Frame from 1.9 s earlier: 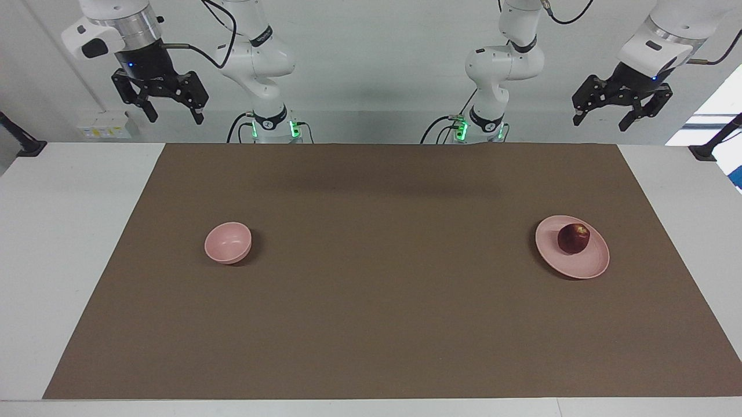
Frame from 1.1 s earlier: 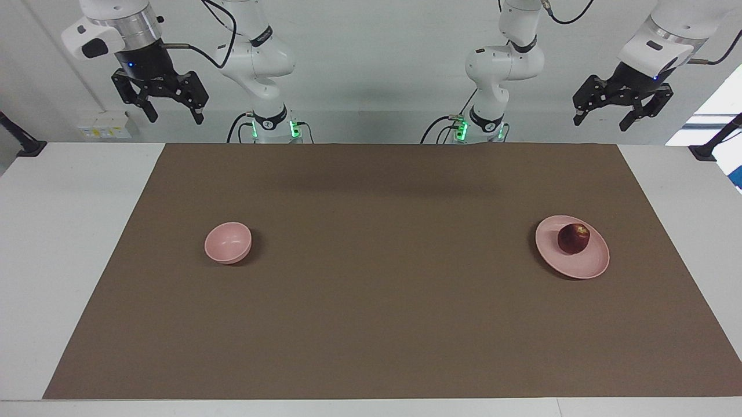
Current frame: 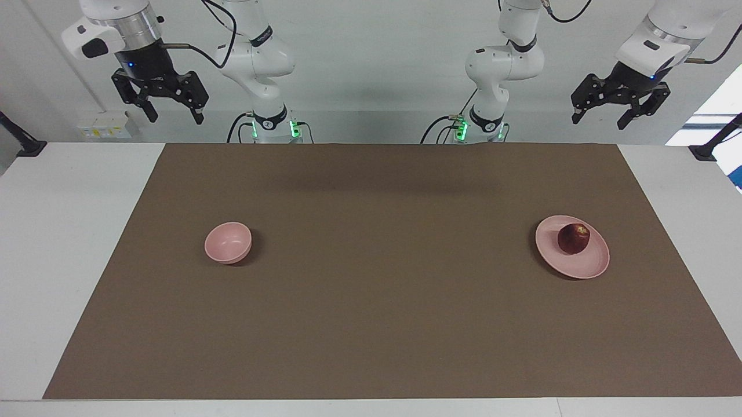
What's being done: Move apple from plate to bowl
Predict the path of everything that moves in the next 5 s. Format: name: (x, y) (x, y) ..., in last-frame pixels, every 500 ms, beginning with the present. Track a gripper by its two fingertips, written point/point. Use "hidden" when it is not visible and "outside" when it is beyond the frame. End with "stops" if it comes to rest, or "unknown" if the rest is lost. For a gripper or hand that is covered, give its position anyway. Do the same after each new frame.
dark red apple: (574, 239) (574, 239) (574, 239) (574, 239) (574, 239) (574, 239) (566, 228) (527, 207) (474, 188) (433, 176) (405, 169)
robot's left gripper: (577, 121)/(619, 125) (582, 144)/(623, 148) (568, 187)/(604, 190) (570, 223)/(604, 224) (567, 238)/(599, 238) (569, 240)/(590, 240) (565, 235)/(586, 235) (519, 204)/(538, 210) (472, 182)/(485, 191) (442, 171)/(450, 183) (397, 165)/(405, 179)
robot's right gripper: (156, 119)/(199, 121) (155, 119)/(198, 121) (161, 122)/(204, 123) (168, 122)/(211, 123) (168, 122)/(211, 123) (170, 123)/(213, 123) (171, 123)/(214, 123) (199, 126)/(239, 124) (254, 114)/(284, 120) (296, 108)/(317, 122) (339, 129)/(352, 150)

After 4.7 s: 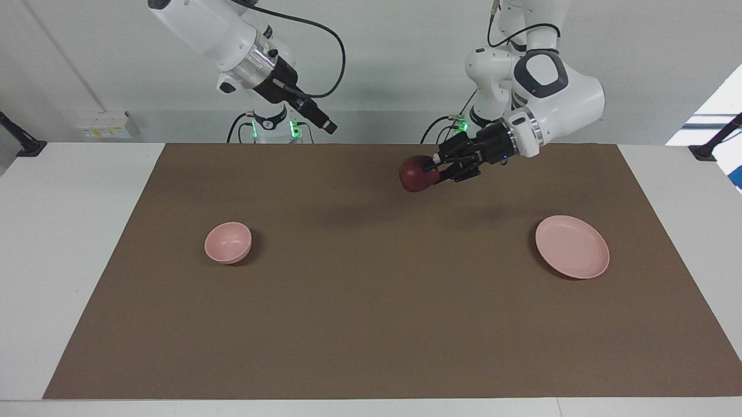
dark red apple: (417, 174) (394, 165) (375, 158) (377, 155) (378, 155) (377, 153) (375, 152) (374, 151) (345, 142) (297, 137) (260, 179)
robot's left gripper: (424, 168)/(431, 181) (383, 160)/(392, 174) (376, 148)/(385, 163) (378, 149)/(386, 163) (378, 149)/(386, 162) (377, 148)/(386, 161) (389, 146)/(400, 167) (397, 152)/(407, 172) (405, 167)/(426, 183) (464, 180)/(495, 187) (529, 167)/(567, 169)
robot's right gripper: (316, 113)/(334, 130) (349, 140)/(361, 162) (357, 145)/(370, 168) (359, 146)/(373, 170) (368, 148)/(383, 172) (372, 152)/(384, 172) (371, 151)/(384, 171) (371, 151)/(384, 171) (348, 143)/(365, 159) (291, 140)/(317, 147) (228, 192)/(257, 190)

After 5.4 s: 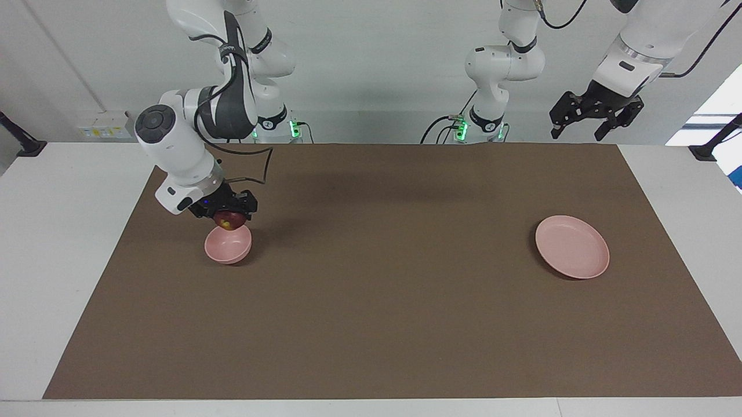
dark red apple: (230, 215) (227, 225) (224, 234) (226, 238) (227, 240) stops
robot's right gripper: (220, 221)/(248, 218) (218, 237)/(245, 235) (214, 239)/(241, 237) (216, 240)/(243, 238) (217, 242)/(243, 240) (217, 244)/(243, 242) (217, 245)/(243, 243) (217, 245)/(243, 243) (215, 244)/(244, 242) (211, 243)/(243, 241) (184, 214)/(222, 213)

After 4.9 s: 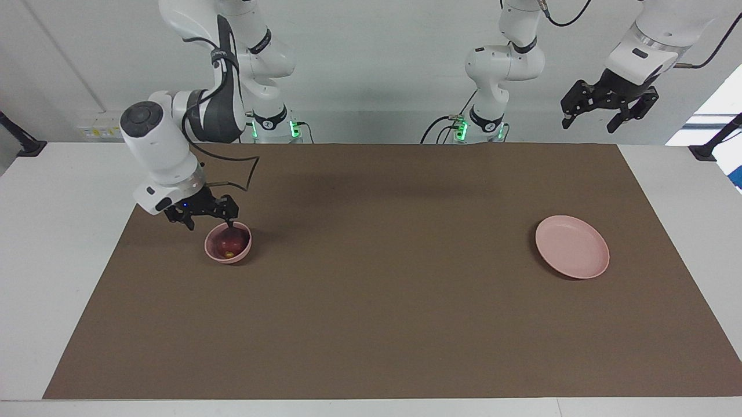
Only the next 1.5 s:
robot's right gripper: (193, 226)/(229, 224) (187, 183)/(225, 187) (212, 169)/(251, 174) (160, 112)/(204, 116)

